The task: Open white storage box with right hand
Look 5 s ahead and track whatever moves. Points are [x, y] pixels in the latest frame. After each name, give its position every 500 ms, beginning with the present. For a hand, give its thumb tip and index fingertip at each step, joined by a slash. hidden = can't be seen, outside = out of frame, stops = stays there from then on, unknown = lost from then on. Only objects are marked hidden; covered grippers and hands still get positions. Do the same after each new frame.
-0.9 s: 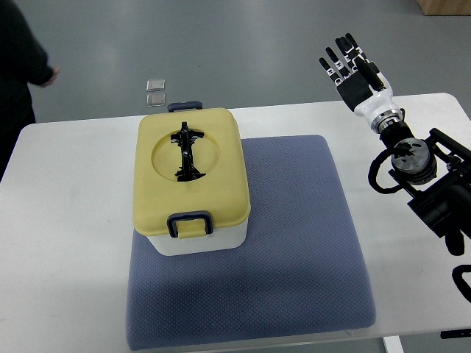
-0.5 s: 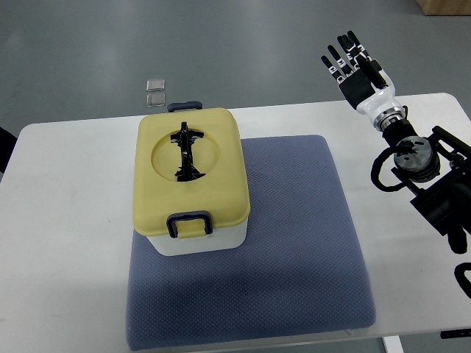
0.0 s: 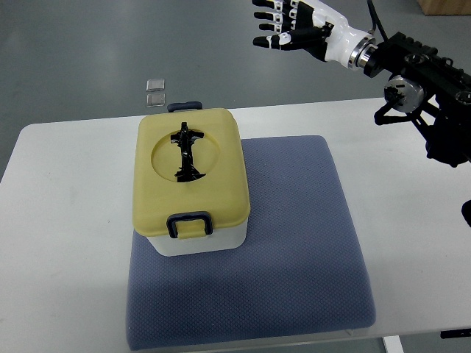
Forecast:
yellow lid with black handle: [191, 171] [191, 171] [191, 171] [191, 171] [196, 166] [222, 144] [264, 124] [335, 157] [326, 195] [306, 208] [305, 218]
white and black robot hand: [280, 40]/[255, 42] [240, 118]/[181, 75] [215, 138]/[150, 107] [202, 153]/[147, 132] [201, 140]/[175, 142] [227, 112]/[199, 113] [272, 87]/[244, 88] [344, 127]/[320, 128] [334, 169]/[312, 171] [312, 182]/[289, 184] [315, 198]/[256, 169]

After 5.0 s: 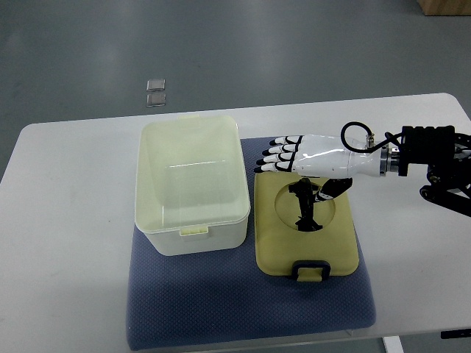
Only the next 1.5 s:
white and black robot hand: [315, 199]/[255, 170] [329, 140]/[291, 113] [343, 82]/[327, 57] [358, 24]/[362, 1]

